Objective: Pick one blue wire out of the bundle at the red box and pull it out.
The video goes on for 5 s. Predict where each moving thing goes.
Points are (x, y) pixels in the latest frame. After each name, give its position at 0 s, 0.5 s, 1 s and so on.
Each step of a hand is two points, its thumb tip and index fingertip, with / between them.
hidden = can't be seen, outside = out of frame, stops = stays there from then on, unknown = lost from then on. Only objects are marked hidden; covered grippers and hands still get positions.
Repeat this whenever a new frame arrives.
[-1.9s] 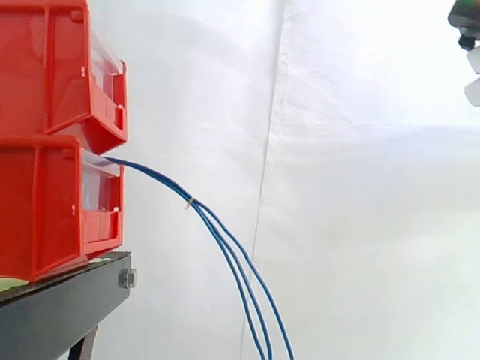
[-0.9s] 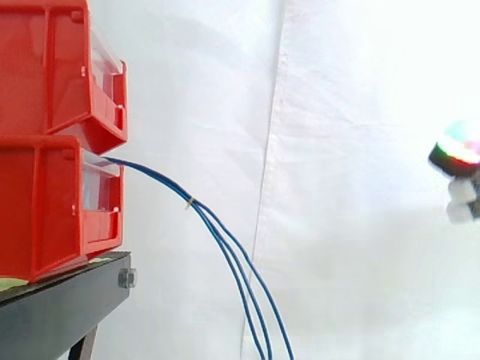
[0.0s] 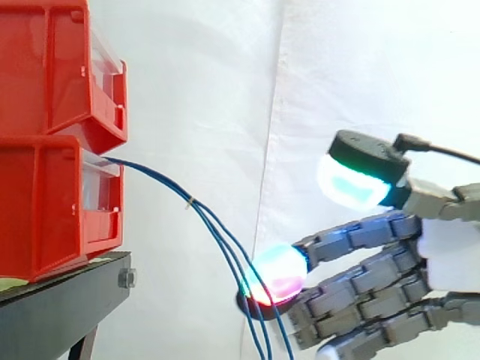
blue wire: (223, 227) (223, 227) (223, 227) (223, 227) (225, 226) (231, 225) (238, 223) (255, 212) (255, 213) stops
bundle of two blue wires: (214, 231) (214, 231) (214, 231) (214, 231) (216, 230) (222, 229) (229, 226) (245, 216) stops
five-fingered robot hand: (341, 187)/(271, 274) (290, 191)/(214, 277) (269, 195)/(197, 277) (251, 174)/(183, 254) (241, 160)/(179, 237) (235, 155)/(178, 227) (228, 176)/(187, 224) (220, 171)/(190, 208) (219, 178)/(193, 209) (219, 179)/(195, 210) (220, 178)/(198, 211)

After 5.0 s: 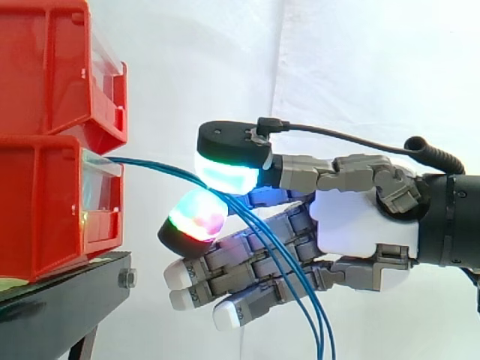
blue wire: (253, 217) (250, 218) (256, 215) (256, 214) (264, 206) (263, 207) (262, 210) (263, 210) (261, 209) (258, 209) (262, 208)
bundle of two blue wires: (245, 218) (243, 215) (249, 214) (250, 214) (256, 209) (256, 209) (253, 211) (254, 210) (253, 210) (250, 210) (255, 210)
five-fingered robot hand: (220, 178)/(198, 211) (217, 181)/(197, 210) (221, 161)/(200, 209) (217, 174)/(200, 206) (221, 181)/(197, 197) (215, 169)/(197, 197) (219, 191)/(197, 200) (220, 169)/(198, 201) (219, 155)/(200, 200) (220, 176)/(202, 201) (217, 157)/(203, 199)

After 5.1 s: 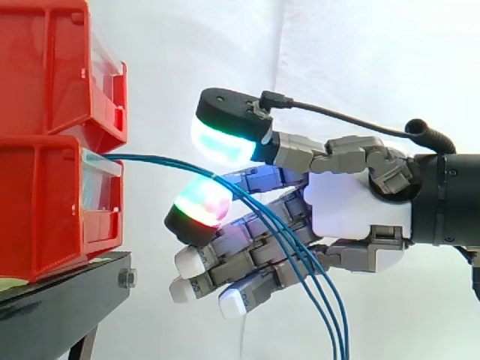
five-fingered robot hand: (215, 148)/(203, 198) (215, 160)/(203, 198) (216, 157)/(203, 200) (220, 175)/(203, 201) (227, 193)/(202, 200) (219, 172)/(205, 197) (214, 161)/(206, 196) (215, 165)/(204, 197) (216, 168)/(202, 198) (218, 173)/(203, 201) (229, 179)/(211, 204)

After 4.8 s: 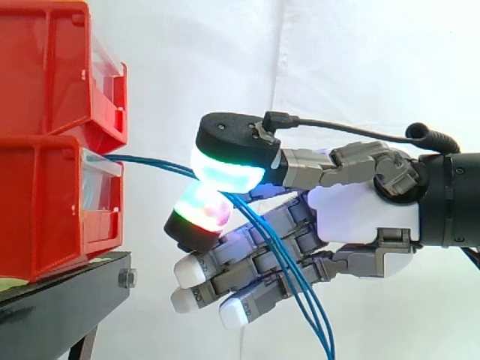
blue wire: (255, 214) (265, 210) (274, 206) (276, 206) (278, 205) stops
bundle of two blue wires: (251, 215) (260, 209) (267, 205) (269, 205) (271, 206) (273, 206) (275, 206) (275, 206) (274, 206) (271, 207) (269, 207)
five-fingered robot hand: (220, 175)/(204, 203) (242, 183)/(222, 205) (259, 188)/(237, 206) (257, 181)/(238, 206) (255, 173)/(238, 205) (252, 167)/(239, 205) (250, 166)/(239, 204) (251, 164)/(239, 203) (255, 164)/(239, 203) (257, 172)/(239, 203) (259, 179)/(239, 203)

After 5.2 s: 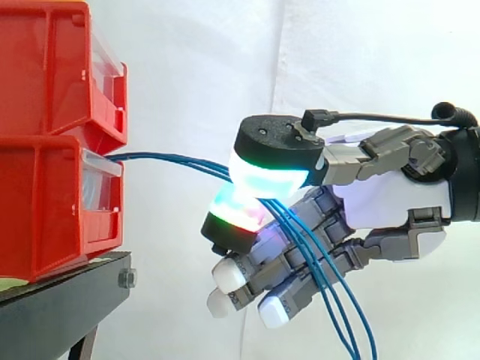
blue wire: (279, 203) (279, 203) (280, 203) (282, 202) (280, 203) (281, 203) (287, 190) (294, 177) (300, 161) (301, 143) (301, 143)
bundle of two blue wires: (268, 207) (268, 207) (268, 207) (269, 207) (245, 214) (219, 232) (215, 233) (210, 234) stops
five-fingered robot hand: (259, 182)/(239, 203) (259, 178)/(237, 203) (259, 174)/(236, 202) (249, 162)/(235, 200) (252, 166)/(235, 200) (251, 166)/(235, 198) (297, 168)/(283, 199) (344, 170)/(331, 200) (378, 166)/(365, 195) (367, 148)/(354, 175) (365, 148)/(353, 175)

